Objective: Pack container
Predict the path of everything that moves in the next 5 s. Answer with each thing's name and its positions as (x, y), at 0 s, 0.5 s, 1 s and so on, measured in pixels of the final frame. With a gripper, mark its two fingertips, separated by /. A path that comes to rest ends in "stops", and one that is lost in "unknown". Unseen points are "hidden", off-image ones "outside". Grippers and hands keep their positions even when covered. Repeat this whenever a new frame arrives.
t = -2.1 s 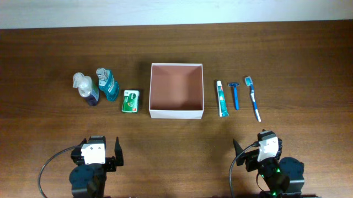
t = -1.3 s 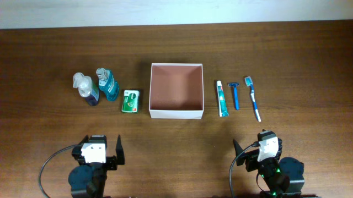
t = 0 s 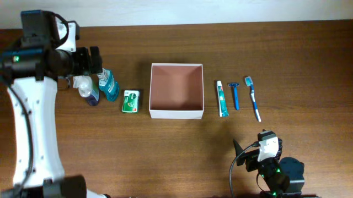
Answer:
pump soap bottle with dark liquid: (88, 90) (88, 90) (85, 91) (77, 87) (98, 68) (155, 66) (186, 77) (188, 77) stops
robot's left gripper: (67, 66)/(99, 61) (60, 83)/(86, 76) (71, 87)/(89, 84) (74, 90)/(84, 89) (59, 53)/(72, 51) (163, 49)/(175, 53) (185, 70)/(194, 74) (171, 74)/(194, 84) (119, 46)/(152, 55) (88, 75)/(117, 76) (94, 82)/(114, 82)

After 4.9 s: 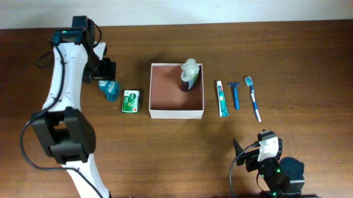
teal mouthwash bottle: (109, 85) (109, 85) (132, 62) (167, 66) (176, 76) (179, 79) stops
green soap box: (131, 101) (131, 101) (131, 101) (131, 101) hidden (131, 101) (131, 101) (131, 101) (130, 103) (128, 92) (132, 74)
robot's left gripper: (89, 80)/(112, 80) (102, 82)/(109, 82) (104, 59)/(114, 59) (161, 60)/(170, 63) (172, 73)/(185, 77) (151, 66)/(177, 72) (113, 67)/(145, 74) (115, 100)/(141, 102) (121, 107)/(138, 108) (121, 102)/(132, 103) (135, 70)/(148, 71)

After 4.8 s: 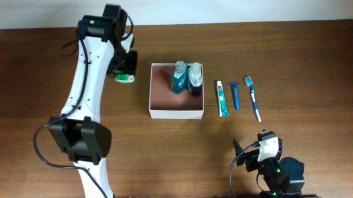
green soap box: (126, 71) (140, 78) (155, 85) (164, 89) stops
teal toothpaste tube: (222, 99) (222, 99) (222, 99) (222, 99) (222, 99) (222, 99) (222, 99) (222, 99) (223, 99) (226, 100) (218, 88)
robot's left gripper: (121, 73)/(134, 74) (157, 75)/(169, 76) (151, 84)/(176, 85) (135, 61)/(164, 64) (92, 48)/(132, 52) (48, 69)/(99, 72) (29, 84)/(85, 87) (27, 87)/(83, 90) stops
robot's right gripper: (234, 141)/(260, 132) (234, 141)/(260, 132) (234, 141)/(260, 132) (234, 141)/(260, 132) (229, 141)/(254, 130) (234, 126)/(257, 121) (217, 95)/(241, 95) (213, 93)/(233, 96) (217, 100)/(226, 101) (223, 102)/(228, 102) (229, 103)/(230, 102)

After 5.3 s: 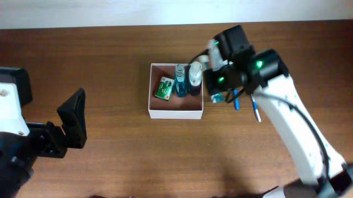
teal toothpaste tube: (211, 80) (176, 98) (175, 103) (178, 106) stops
blue razor: (235, 95) (235, 95) (235, 95) (235, 95) (235, 95) (235, 96) (238, 99) hidden hidden hidden (173, 108)
robot's right gripper: (210, 84)/(211, 84) (166, 100)/(166, 100) (178, 102)/(181, 90) (232, 71)/(249, 70) (230, 94)/(242, 95) (233, 96)/(238, 96) (236, 95)/(237, 95) (177, 100)/(177, 100) (174, 113)/(179, 89) (225, 64)/(252, 58) (246, 87)/(262, 90)

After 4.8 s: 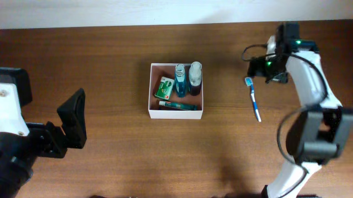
blue and white toothbrush: (253, 98) (253, 98) (255, 105) (199, 92) (179, 100) (175, 101) stops
robot's right gripper: (247, 76)/(268, 80) (249, 95)/(258, 97) (252, 100)/(252, 100) (205, 83)/(205, 82) (169, 95)/(170, 91) (173, 101)/(188, 75) (209, 81)/(241, 65) (286, 103)/(329, 103) (248, 137)/(277, 135) (242, 141)/(268, 139) (240, 142)/(266, 141)

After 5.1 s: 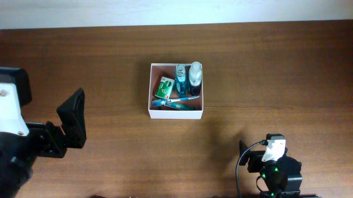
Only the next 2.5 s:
robot's left gripper: (26, 87)/(83, 89) (14, 110)/(68, 103) (46, 130)/(86, 121) (78, 141)/(109, 135) (86, 145)/(114, 139) (86, 145)/(114, 139)

